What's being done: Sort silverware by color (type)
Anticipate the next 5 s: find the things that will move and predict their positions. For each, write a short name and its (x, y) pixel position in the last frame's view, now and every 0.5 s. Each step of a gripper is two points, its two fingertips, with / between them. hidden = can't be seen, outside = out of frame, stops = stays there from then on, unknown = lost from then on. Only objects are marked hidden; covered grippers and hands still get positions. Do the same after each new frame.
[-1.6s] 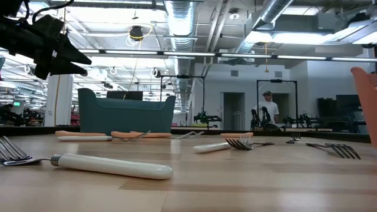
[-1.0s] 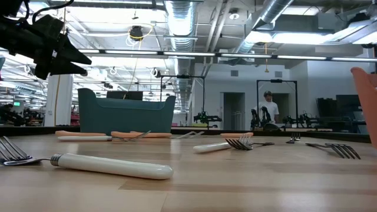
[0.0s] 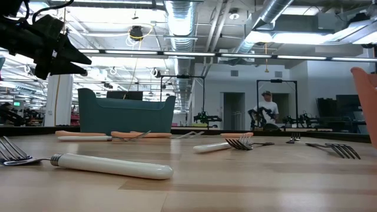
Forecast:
right gripper: outside outside outside outside outside outside (328, 52)/(333, 62) (291, 50)/(295, 58) (237, 49)/(240, 56) (226, 71)/(230, 77) (225, 85)/(228, 90)

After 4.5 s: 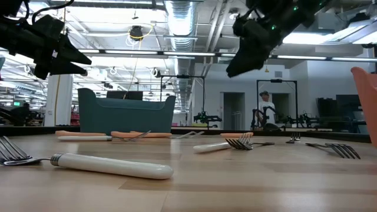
white-handled fork: (222, 145) (222, 145) (222, 145) (222, 145) (222, 145) (222, 145) (220, 145) (219, 145) (212, 144) (202, 144) (202, 143)
right gripper: (226, 71)/(230, 77) (225, 85)/(228, 90) (223, 98)/(226, 102) (225, 106)/(234, 108) (221, 118)/(230, 124) (222, 130)/(232, 137) (224, 137)/(236, 144) (222, 138)/(236, 145) (216, 139)/(230, 146) (211, 143)/(222, 148) (213, 145)/(219, 148)

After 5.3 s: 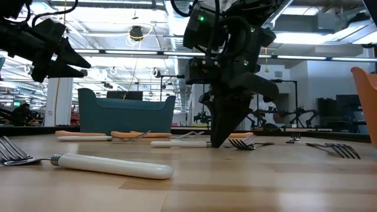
white-handled fork: (201, 143) (179, 123) (139, 75) hidden hidden hidden hidden hidden hidden hidden hidden
right gripper: (213, 146)/(216, 148) (188, 126)/(190, 127) (147, 80)/(149, 81) outside outside outside outside outside outside outside outside

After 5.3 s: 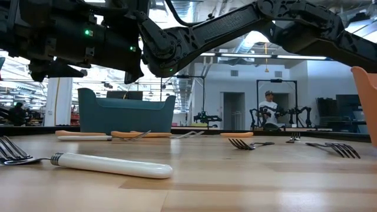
left gripper: (91, 67)/(84, 75) (91, 67)/(84, 75) (91, 67)/(84, 76) (91, 67)/(84, 76) (91, 68)/(84, 77) (91, 70)/(84, 79) (90, 73)/(84, 81) stops
right gripper: outside outside outside outside (88, 104)/(91, 107) (136, 91)/(139, 93) (196, 74)/(199, 76) (188, 74)/(193, 78) (137, 101)/(142, 105) (100, 128)/(104, 132) (97, 134)/(101, 137)

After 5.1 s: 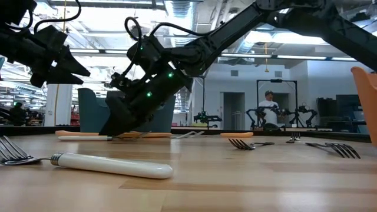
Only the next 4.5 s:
orange-handled fork: (98, 135) (99, 135) (102, 135) (101, 135) (93, 125) (88, 110) (111, 105) (128, 95) (143, 84) (144, 75)
right gripper: (98, 134)/(102, 137) (97, 134)/(100, 137) (99, 135)/(102, 137) (98, 135)/(101, 137) (92, 125)/(94, 128) (91, 108)/(94, 111) (112, 105)/(115, 108) (132, 92)/(135, 95) (149, 80)/(152, 82) (147, 74)/(150, 77)

